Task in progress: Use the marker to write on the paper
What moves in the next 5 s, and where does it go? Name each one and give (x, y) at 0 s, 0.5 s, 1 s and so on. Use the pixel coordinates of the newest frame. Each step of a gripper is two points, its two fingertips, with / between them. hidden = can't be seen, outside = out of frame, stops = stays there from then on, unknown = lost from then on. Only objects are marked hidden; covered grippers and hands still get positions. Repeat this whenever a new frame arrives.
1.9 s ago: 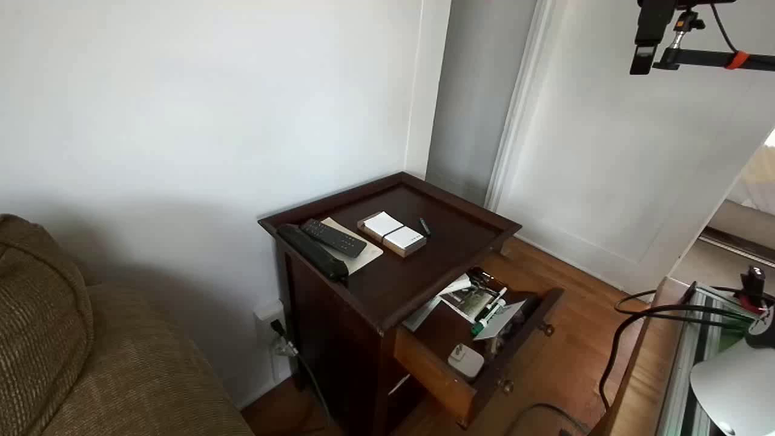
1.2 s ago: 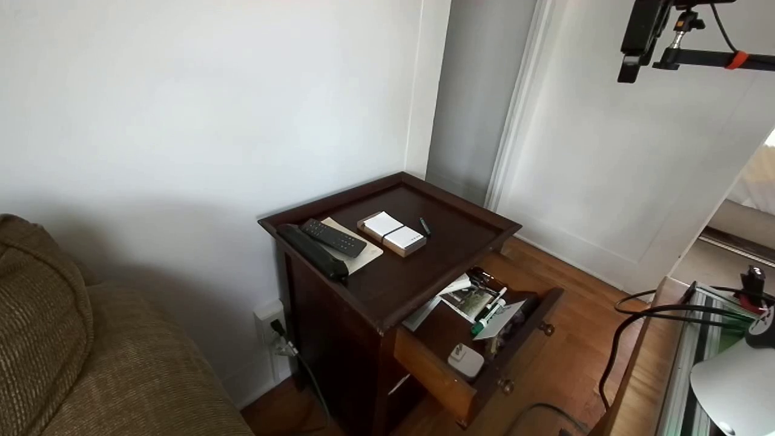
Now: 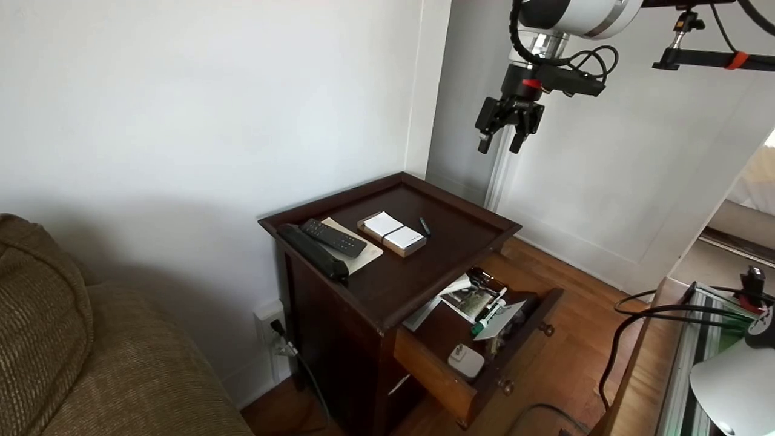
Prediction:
dark marker pen: (425, 226) (425, 226) (425, 226) (425, 226) (425, 226) (425, 226) (425, 226) (425, 226) (430, 225) (416, 209) (392, 198)
gripper: (513, 151)/(484, 152) (514, 148)/(485, 149) (506, 158)/(477, 158) (490, 184)/(463, 185) (471, 197)/(443, 200) (454, 204)/(426, 208) (440, 213)/(419, 217) (433, 218)/(414, 221) (429, 221)/(426, 221) (414, 201)/(411, 201) (384, 183)/(381, 184)

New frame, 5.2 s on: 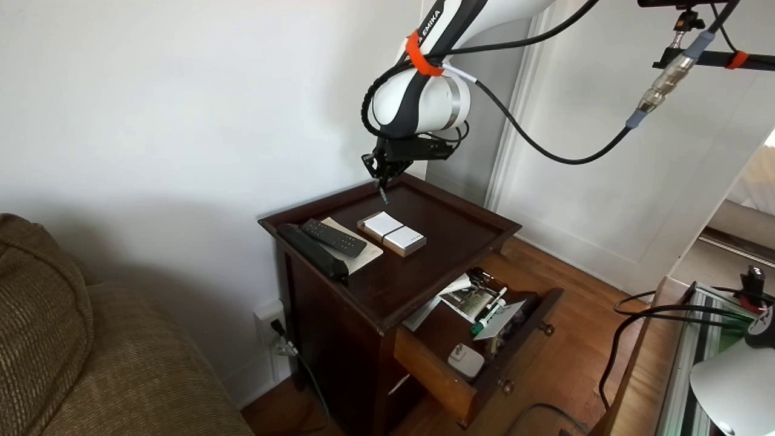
dark marker pen: (383, 194) (384, 195) (392, 195) (392, 200) (392, 205) (391, 211) (392, 213) (392, 214) (389, 214) stops
gripper: (382, 187)/(378, 187) (383, 188)/(380, 189) (392, 186)/(389, 186) (386, 195)/(382, 195) (393, 198)/(390, 199) (390, 201)/(387, 202) (391, 202)/(388, 202) (389, 202)/(386, 203) (385, 202)/(381, 203) stops

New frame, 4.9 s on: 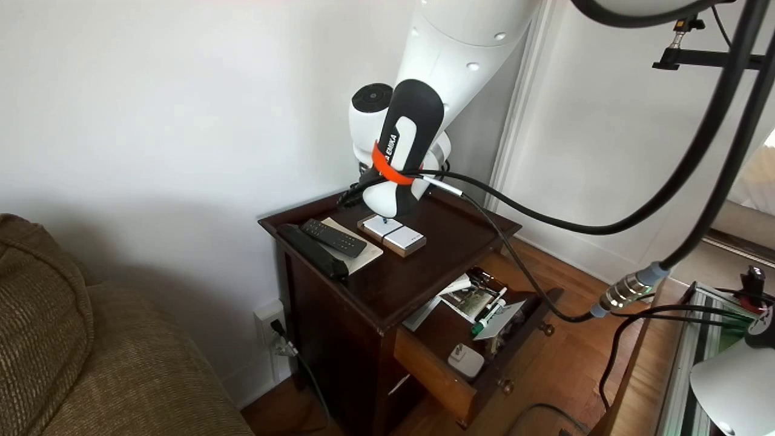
dark marker pen: (384, 214) hidden hidden hidden hidden hidden hidden hidden hidden (407, 214) (408, 216)
gripper: (380, 201)/(377, 202) (381, 199)/(377, 200) (384, 197)/(381, 198) (385, 197)/(381, 198) (384, 197)/(381, 198) (382, 197)/(379, 198) (383, 193)/(380, 194) (390, 184)/(386, 185) (401, 200)/(398, 201) (405, 204)/(402, 205) (413, 207)/(401, 209)

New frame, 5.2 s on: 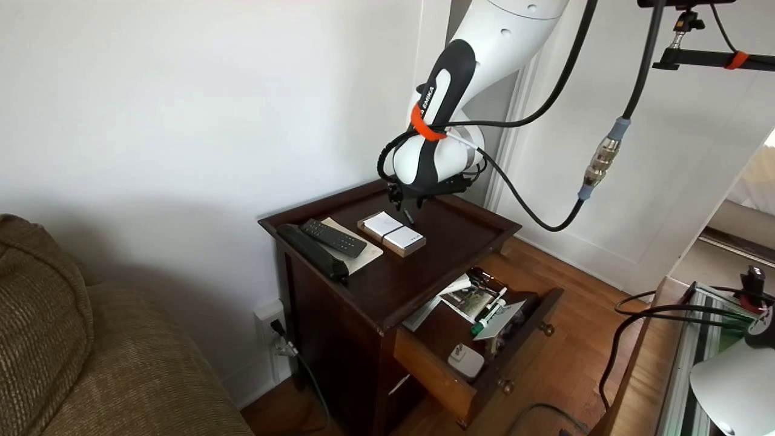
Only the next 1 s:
gripper: (417, 205)/(399, 208) (417, 176)/(387, 179) (428, 159)/(395, 161)

